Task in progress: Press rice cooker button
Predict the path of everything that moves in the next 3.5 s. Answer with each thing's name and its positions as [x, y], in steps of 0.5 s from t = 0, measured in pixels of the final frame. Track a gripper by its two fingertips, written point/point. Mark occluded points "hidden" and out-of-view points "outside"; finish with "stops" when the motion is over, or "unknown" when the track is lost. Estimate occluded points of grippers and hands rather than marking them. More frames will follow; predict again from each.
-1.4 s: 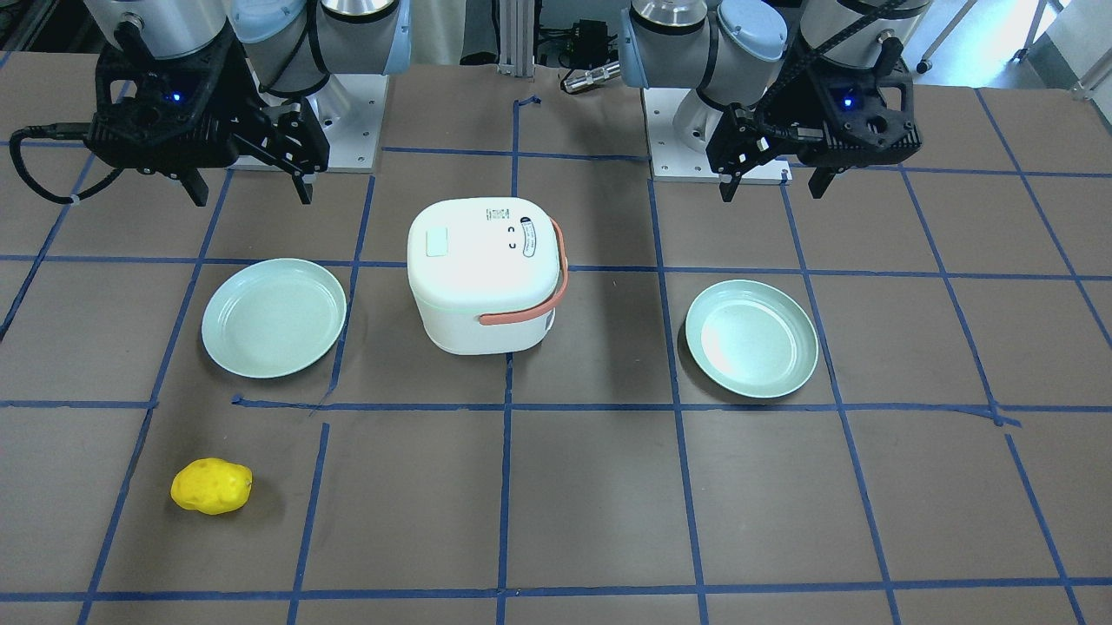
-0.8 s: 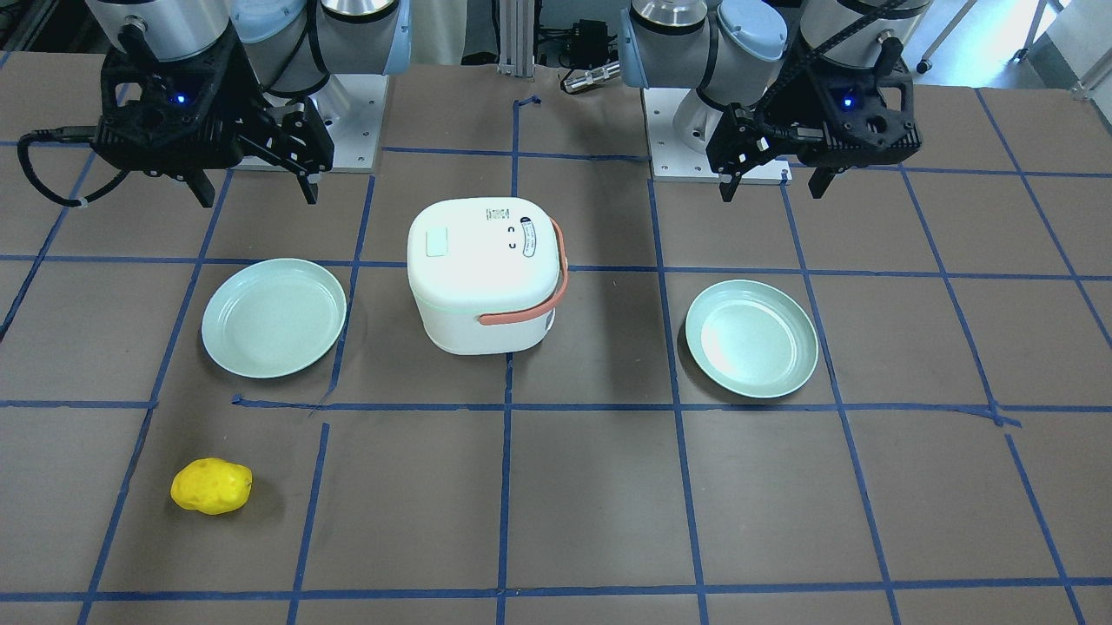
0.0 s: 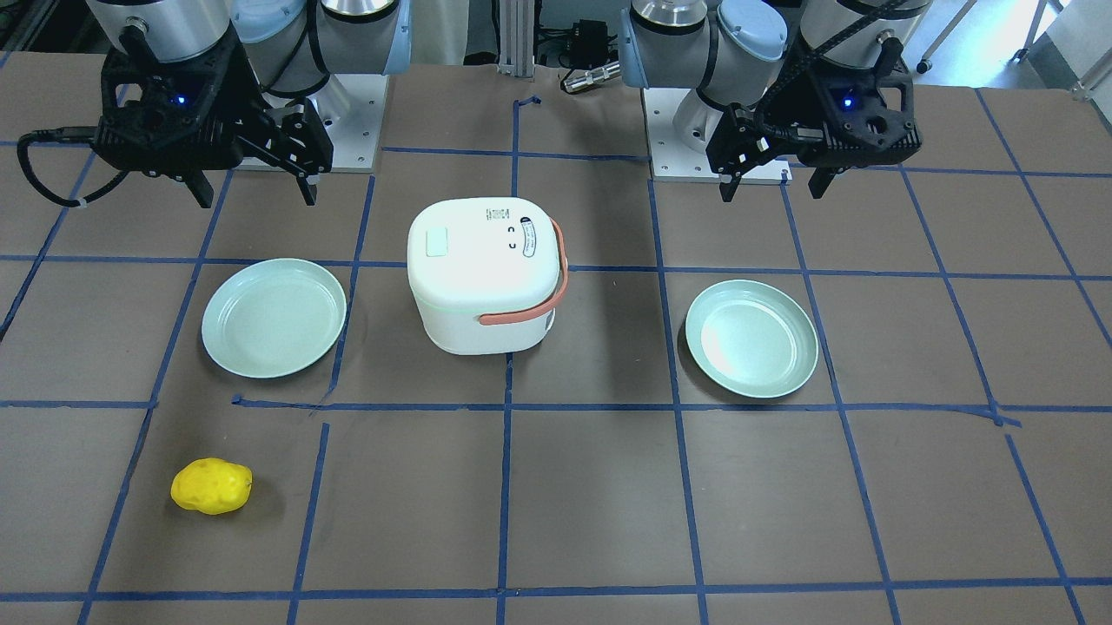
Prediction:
white rice cooker lid: [483, 245] [483, 245] [483, 245] [483, 245] [483, 244] [483, 243] [500, 230] [539, 201]
left gripper: [208, 207]/[313, 203] [276, 213]/[349, 211] [344, 219]/[385, 218] [411, 225]/[422, 225] [413, 233]/[429, 232] [411, 241]/[433, 239] [357, 236]/[404, 233] [238, 216]/[332, 211]

